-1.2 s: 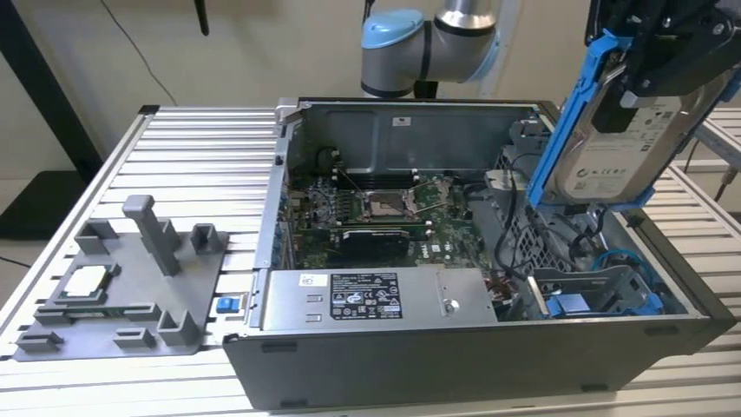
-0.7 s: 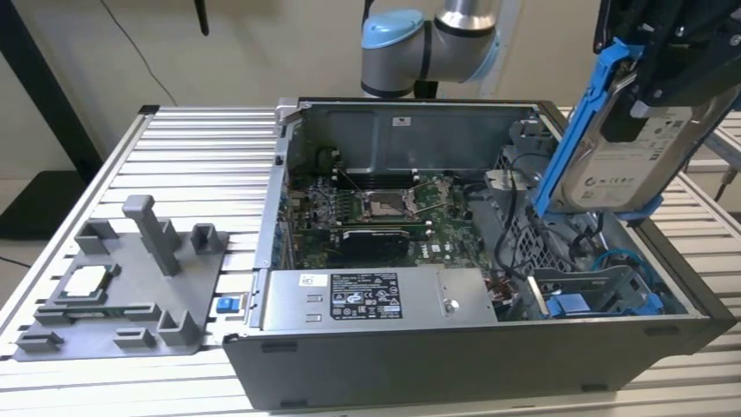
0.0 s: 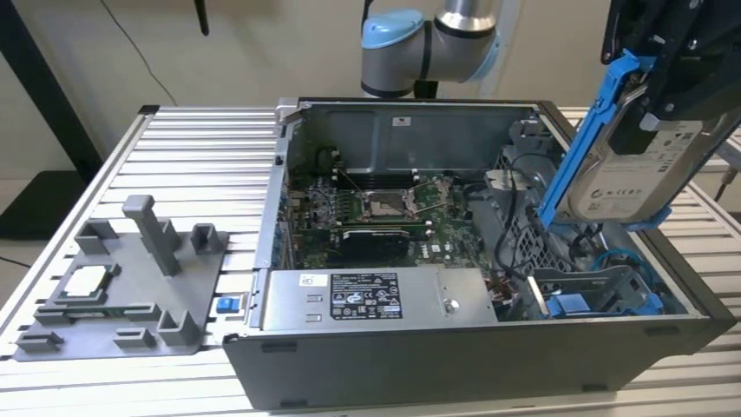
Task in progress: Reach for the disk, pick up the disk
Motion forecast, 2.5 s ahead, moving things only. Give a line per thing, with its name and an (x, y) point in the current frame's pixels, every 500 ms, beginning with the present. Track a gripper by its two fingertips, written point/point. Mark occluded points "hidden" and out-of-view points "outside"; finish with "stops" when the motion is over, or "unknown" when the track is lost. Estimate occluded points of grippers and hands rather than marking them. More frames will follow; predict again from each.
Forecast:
hard disk in blue caddy: (643, 146) (643, 154) (644, 164) (648, 181) (653, 198) (656, 211)
gripper: (620, 144)/(620, 144) (620, 152)/(620, 152) (622, 161)/(622, 161) (626, 177)/(626, 177) (630, 193)/(630, 193) (634, 207)/(634, 207)

